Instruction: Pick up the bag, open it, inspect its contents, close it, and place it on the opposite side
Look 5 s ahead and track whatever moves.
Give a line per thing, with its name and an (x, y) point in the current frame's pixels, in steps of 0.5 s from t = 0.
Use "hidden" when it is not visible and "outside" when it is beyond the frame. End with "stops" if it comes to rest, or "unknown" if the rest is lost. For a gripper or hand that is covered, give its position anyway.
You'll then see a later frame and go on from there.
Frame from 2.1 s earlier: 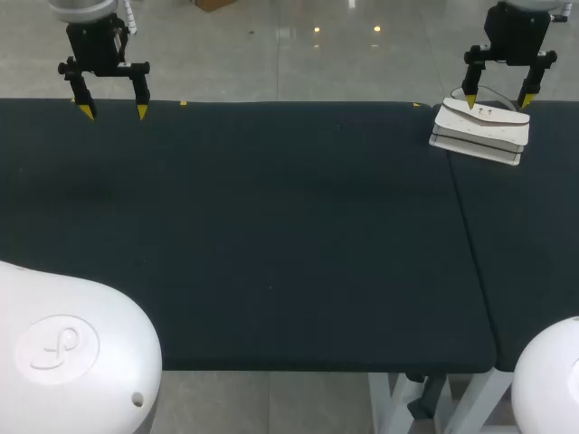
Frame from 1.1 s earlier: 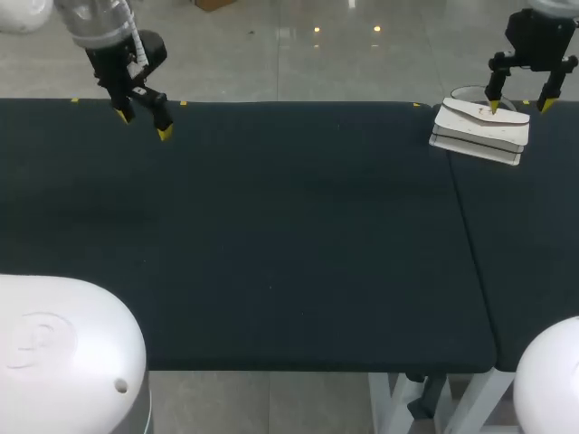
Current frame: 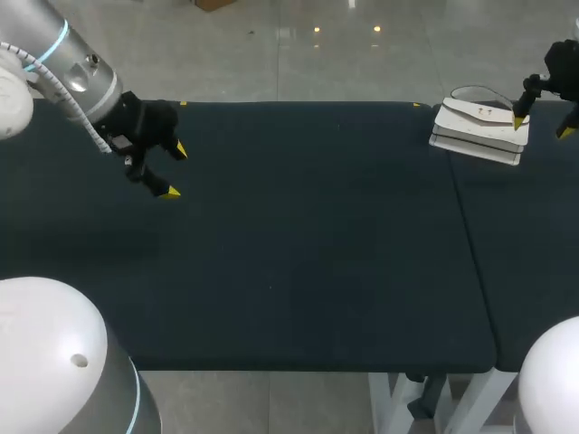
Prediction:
white handbag: (480, 129) (480, 129) (480, 129) (480, 129) (480, 129) (477, 128) (468, 128) (460, 128) stops
robot's right gripper: (540, 129) (545, 131) (545, 131) (540, 128) (528, 129) (523, 134) (516, 134) (507, 134) (524, 131) (522, 132) (508, 135)

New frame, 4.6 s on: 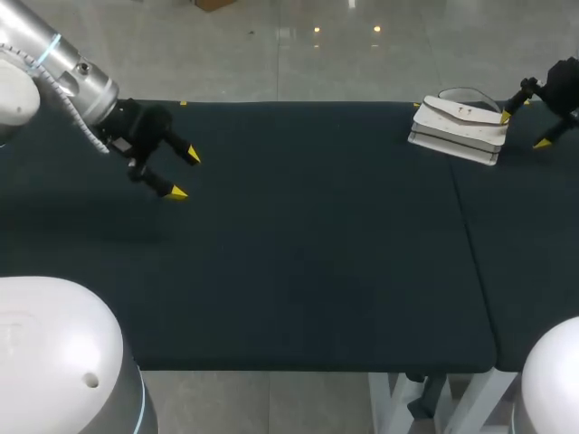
white handbag: (459, 128) (459, 128) (459, 128) (457, 129) (437, 139) (420, 150) (418, 152) (399, 159) (370, 175) (346, 187) (330, 191)
robot's right gripper: (522, 132) (506, 136) (501, 136) (498, 138) (479, 147) (462, 154) (460, 155) (445, 160) (413, 180) (393, 193) (375, 198)

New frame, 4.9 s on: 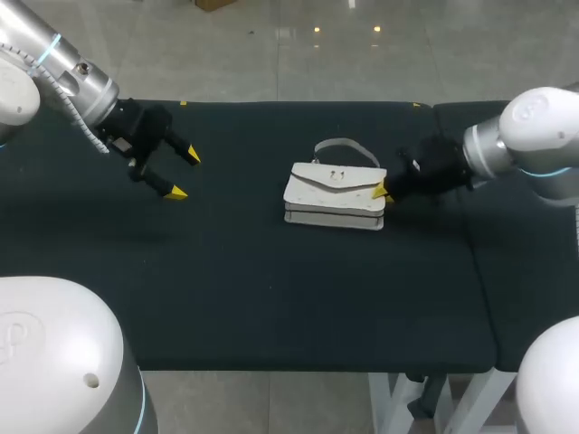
white handbag: (336, 190) (310, 195) (284, 200) (263, 205) stops
robot's left gripper: (187, 175) (187, 175) (187, 175) (187, 175) (187, 175) (187, 175) (187, 175) (200, 170) (211, 168) (216, 170) (223, 178)
robot's right gripper: (383, 196) (346, 203) (316, 211) (308, 210) (326, 201) (332, 189) (335, 186) (315, 189) (311, 207) (306, 219) (295, 232)

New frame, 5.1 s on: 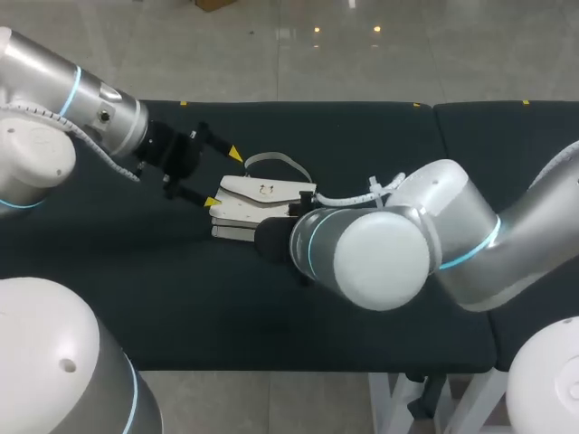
robot's left gripper: (225, 178) (230, 178) (232, 177) (230, 179) (231, 183) (240, 192) (246, 187) (248, 175) (245, 160) (246, 168) (250, 166)
robot's right gripper: (293, 231) (289, 226) (295, 220) (293, 217) (291, 222) stops

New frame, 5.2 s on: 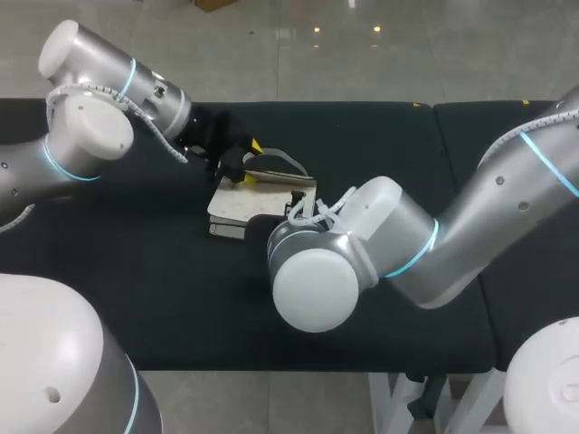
white handbag: (262, 201) (263, 199) (263, 197) (262, 195) (261, 193) (261, 192) (262, 188) (264, 184) (264, 180) (265, 176) (265, 175)
robot's left gripper: (253, 163) (258, 163) (258, 163) (256, 156) (253, 155) (255, 150) (255, 142) (254, 129) (254, 121) stops
robot's right gripper: (289, 222) (289, 222) (288, 223) (290, 217) (294, 208) (298, 190) (296, 181) (299, 156) (294, 147) (292, 152) (288, 167)

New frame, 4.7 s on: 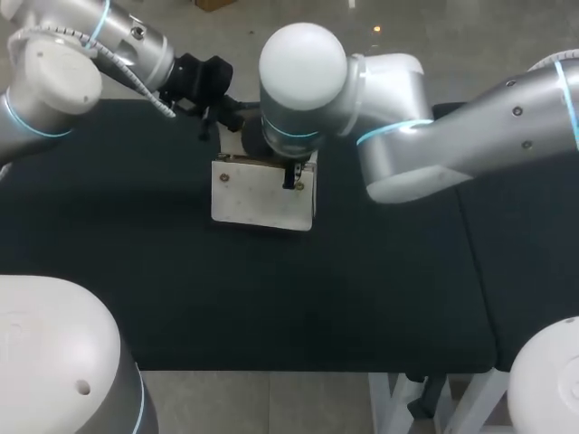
white handbag: (265, 175) (265, 175) (265, 176) (264, 176) (264, 177) (264, 177) (264, 177) (268, 176) (263, 181) (260, 188) (259, 191)
robot's left gripper: (250, 122) (249, 123) (249, 127) (246, 126) (246, 126) (246, 126) (246, 126) (247, 127) (245, 135) (248, 146) (248, 150)
robot's right gripper: (291, 157) (288, 171) (287, 177) (286, 181) (285, 182) (286, 182) (285, 182) (284, 167) (288, 157) (293, 176) (295, 183)

